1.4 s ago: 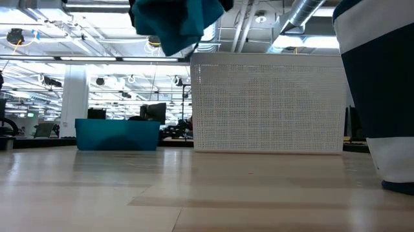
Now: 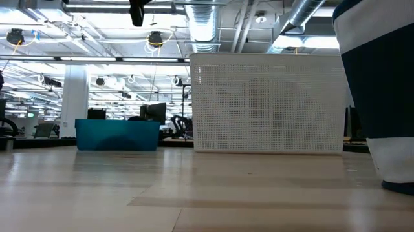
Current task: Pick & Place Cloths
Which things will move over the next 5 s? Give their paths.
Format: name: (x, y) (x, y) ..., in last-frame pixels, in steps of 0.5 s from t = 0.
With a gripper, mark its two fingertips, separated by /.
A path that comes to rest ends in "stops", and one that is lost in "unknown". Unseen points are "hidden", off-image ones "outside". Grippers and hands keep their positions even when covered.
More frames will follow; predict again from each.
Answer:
black robot gripper: outside outside outside outside outside outside outside (109, 47)/(109, 51) (111, 54)/(111, 57) (112, 59)/(112, 62) (113, 59)/(113, 62)

